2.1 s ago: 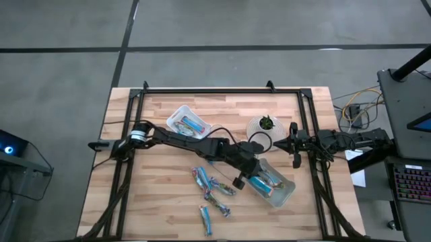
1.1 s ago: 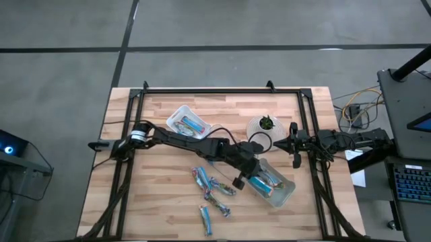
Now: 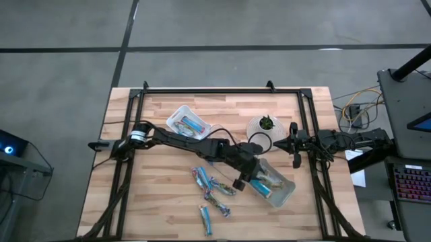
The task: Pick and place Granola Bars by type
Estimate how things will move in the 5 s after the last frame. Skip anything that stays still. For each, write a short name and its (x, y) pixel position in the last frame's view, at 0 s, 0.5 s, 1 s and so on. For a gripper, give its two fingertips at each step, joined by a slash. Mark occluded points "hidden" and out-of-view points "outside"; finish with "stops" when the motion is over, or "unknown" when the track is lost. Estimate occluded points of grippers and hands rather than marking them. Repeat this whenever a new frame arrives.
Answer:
left gripper: (258, 181)/(266, 173) (256, 181)/(265, 172) (246, 181)/(255, 172) (226, 181)/(235, 172) (206, 181)/(214, 173) (194, 181)/(202, 173) (193, 181)/(201, 172) (194, 182)/(202, 175) (195, 184)/(203, 177) stops

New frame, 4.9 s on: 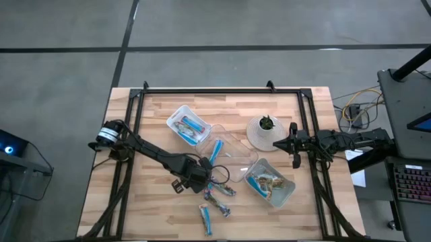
granola bar in blue wrapper: hidden hidden hidden hidden (198, 142) (194, 126) stops
left gripper: (197, 183)/(203, 179) (197, 182)/(201, 179) (197, 182)/(201, 179) (196, 166)/(200, 161) (194, 144)/(197, 139) (191, 127)/(193, 123) (189, 125)/(191, 120) (188, 125)/(191, 121) (188, 125)/(191, 121) (186, 128)/(193, 120) (185, 130)/(193, 121)

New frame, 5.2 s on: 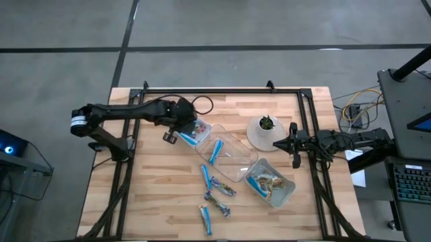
left gripper: (185, 130)/(193, 121) (182, 149)/(190, 139) (181, 180)/(189, 172) (193, 187)/(202, 180) (197, 188)/(206, 181) (198, 188)/(207, 180) (201, 189)/(211, 183) (201, 190)/(211, 184) (203, 190)/(213, 184) (205, 190)/(213, 185) (206, 188)/(210, 184)

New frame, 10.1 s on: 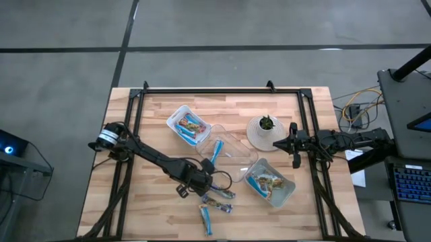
granola bar in blue wrapper: hidden (201, 177) (199, 154) (196, 131) (191, 125) stops
left gripper: (201, 186)/(205, 182) (199, 179)/(203, 175) (196, 154)/(199, 151) (193, 133)/(195, 128) (189, 126)/(192, 122) (188, 129)/(192, 123) (187, 133)/(193, 124) (187, 140)/(194, 131) (188, 147)/(194, 138) (188, 156)/(195, 147) (191, 174)/(199, 165)

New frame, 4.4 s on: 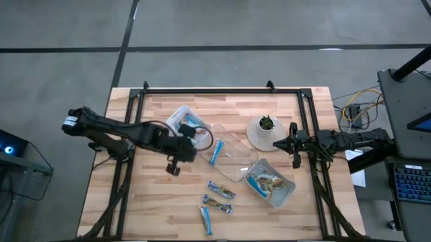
left gripper: (188, 153)/(195, 143) (191, 171)/(198, 161) (197, 181)/(205, 172) (202, 194)/(209, 185) (210, 203)/(218, 194) (211, 205)/(219, 196) (212, 207)/(219, 198) (213, 208)/(220, 200) (214, 208)/(219, 202) stops

